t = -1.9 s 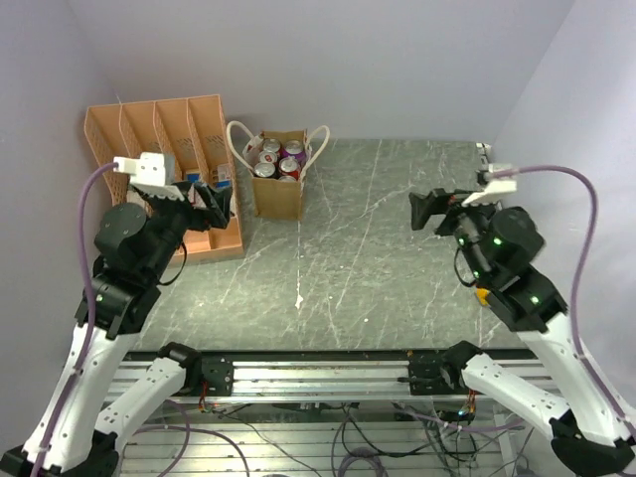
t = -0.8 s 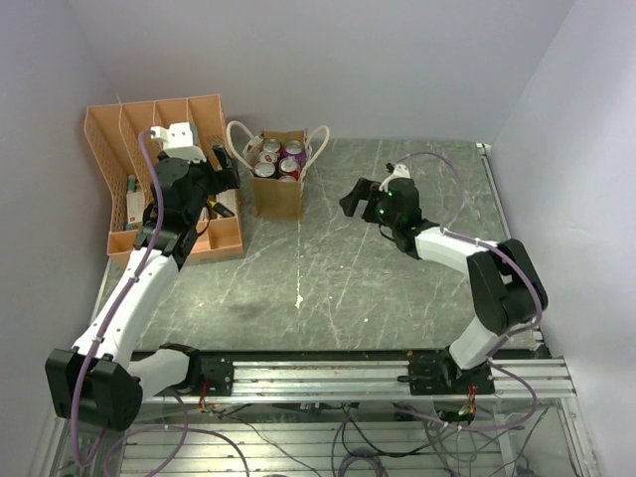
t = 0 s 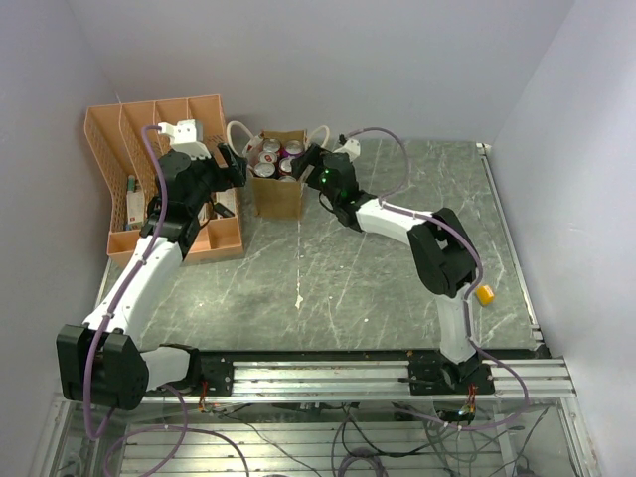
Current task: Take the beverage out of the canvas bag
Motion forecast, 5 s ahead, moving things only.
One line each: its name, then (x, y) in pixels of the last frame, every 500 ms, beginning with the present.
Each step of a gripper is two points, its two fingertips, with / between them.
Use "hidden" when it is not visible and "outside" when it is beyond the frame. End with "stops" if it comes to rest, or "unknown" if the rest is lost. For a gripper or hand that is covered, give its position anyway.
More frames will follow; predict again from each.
canvas bag with rope handles: (278, 177) (279, 177) (282, 183) (286, 201) (291, 229) (293, 244) (296, 255) (298, 262) stops
black and yellow can: (265, 177) (267, 177) (269, 182) (274, 200) (278, 230) (281, 246) (284, 260) (286, 267) (283, 269) stops
blue and silver Red Bull can: (267, 163) (269, 163) (272, 168) (277, 185) (281, 214) (283, 230) (286, 242) (287, 249) stops
red Coca-Cola can: (272, 150) (272, 150) (276, 155) (284, 172) (288, 199) (289, 214) (291, 226) (292, 234) stops
purple can: (294, 154) (294, 154) (297, 161) (304, 181) (309, 209) (311, 224) (314, 236) (316, 242) (317, 242) (318, 242) hidden
red soda can: (289, 170) (289, 171) (291, 178) (296, 198) (300, 228) (303, 244) (307, 256) (309, 263) stops
silver-topped can: (286, 184) (287, 184) (289, 192) (292, 214) (296, 246) (300, 263) (304, 276) (307, 284) stops
robot's left gripper: (215, 162)/(246, 159) (208, 161)/(240, 158) (205, 161)/(237, 157) (203, 161)/(235, 157) (202, 159)/(234, 156) (217, 163)/(246, 160) (225, 212)/(254, 210) (237, 250)/(257, 244) (248, 263)/(249, 262) stops
robot's right gripper: (293, 162)/(316, 171) (303, 171)/(305, 172) (303, 181)/(304, 181) (305, 205)/(306, 205) (307, 241)/(308, 241) (321, 262)/(322, 262) (316, 275)/(318, 274) (319, 278)/(320, 278) (317, 278)/(320, 277) (331, 257)/(349, 252) (320, 242)/(355, 228)

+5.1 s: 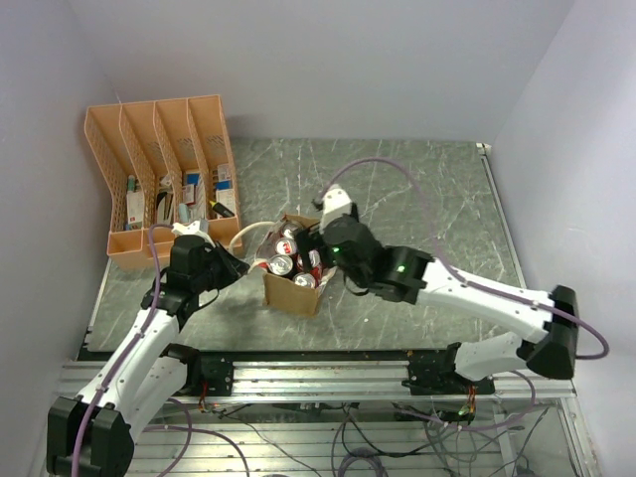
black and yellow can: (281, 270) hidden (281, 270) hidden hidden hidden hidden hidden hidden (281, 265) (294, 236)
robot's right gripper: (299, 246)/(333, 230) (280, 262)/(314, 244) (328, 243)/(369, 230) (287, 242)/(325, 227) (266, 257)/(299, 244) (264, 262)/(292, 251) (267, 263)/(292, 256) (264, 265)/(286, 258) (263, 266)/(284, 258) (271, 259)/(292, 252) (282, 225)/(303, 220)

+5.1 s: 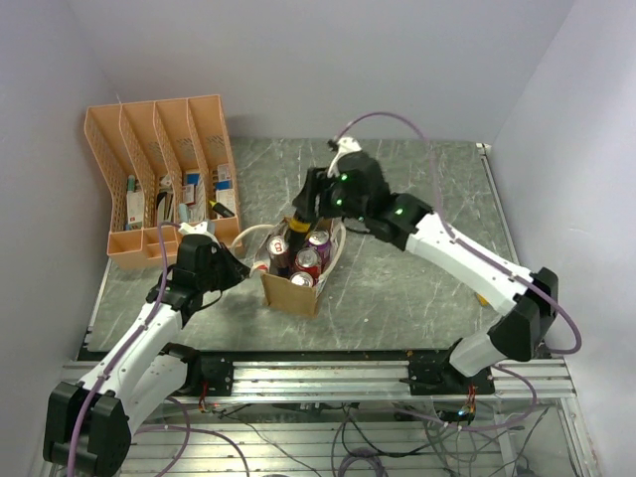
black and yellow can: (299, 226) (347, 183) (374, 185) (367, 197) stops
robot's left gripper: (249, 271)/(250, 270) (249, 270)/(250, 269) (246, 268)/(249, 266) (242, 265)/(251, 261) (236, 263)/(253, 256) (232, 259)/(255, 251) (231, 254)/(255, 248) (227, 243)/(247, 241) stops
robot's right gripper: (296, 202)/(316, 199) (353, 140)/(374, 142) (372, 166)/(392, 166) (359, 178)/(378, 175) (356, 180)/(375, 176) (355, 181)/(375, 177) (361, 168)/(395, 162) (309, 204)/(341, 187) (283, 243)/(310, 222) (275, 263)/(301, 240) (277, 263)/(299, 244)

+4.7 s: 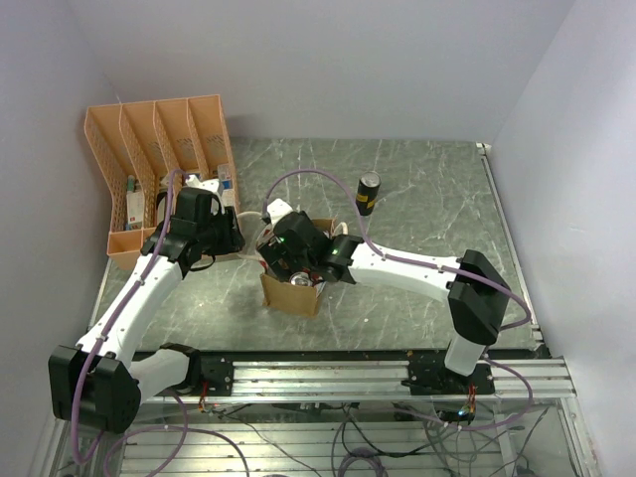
blue and silver Red Bull can: (285, 257) hidden hidden (281, 243) (296, 226) (333, 189) (380, 208) hidden hidden hidden (391, 199)
robot's right gripper: (275, 264)/(301, 243) (277, 261)/(299, 243) (278, 258)/(293, 246) (278, 236)/(295, 225) (294, 223)/(311, 219) (328, 183)/(343, 182) (394, 190)/(415, 193) (398, 231)/(418, 234) (397, 201)/(416, 204) (392, 194)/(410, 195) (389, 194)/(407, 194)

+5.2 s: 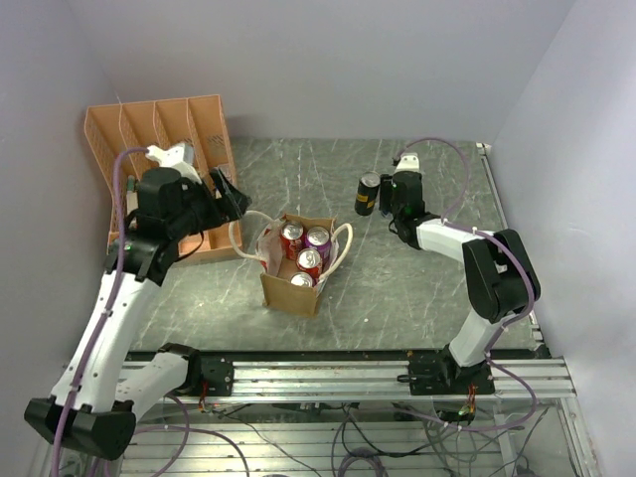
robot's left gripper: (222, 207)/(250, 199) (232, 186)/(252, 167) (222, 181)/(247, 164) (209, 187)/(244, 182) (208, 200)/(243, 200) (210, 201)/(245, 202) (212, 201)/(246, 203) (193, 201)/(229, 198) stops
robot's right gripper: (388, 193)/(405, 193) (380, 195)/(413, 195) (371, 181)/(407, 179) (315, 203)/(351, 186) (288, 237)/(317, 219) (290, 260)/(320, 246) (270, 241)/(300, 225) (275, 236)/(301, 220) (278, 243)/(302, 228) (280, 241)/(300, 228) (279, 235)/(299, 222)

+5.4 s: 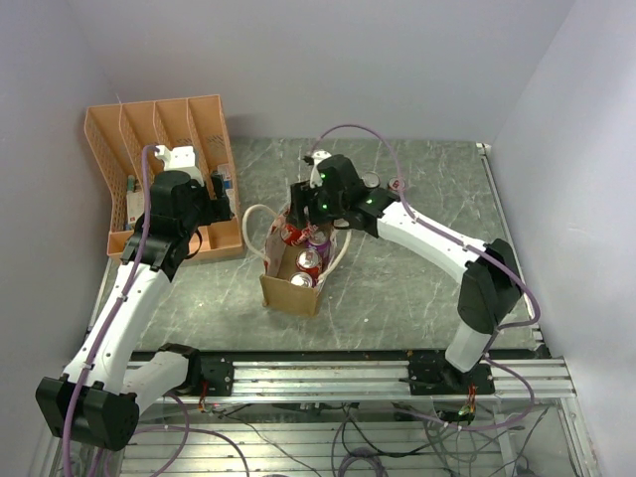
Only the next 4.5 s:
red Coca-Cola can: (296, 228) (301, 220) (362, 169) (405, 220) (424, 222) (421, 207) (419, 204) stops
robot's right gripper: (289, 219)/(310, 213) (294, 208)/(309, 210) (359, 155)/(368, 163) (410, 201)/(429, 210) (422, 210)/(443, 218) (417, 195)/(438, 200) (413, 192)/(434, 196) (411, 187)/(436, 192) (418, 181)/(447, 188) (347, 191)/(379, 185)

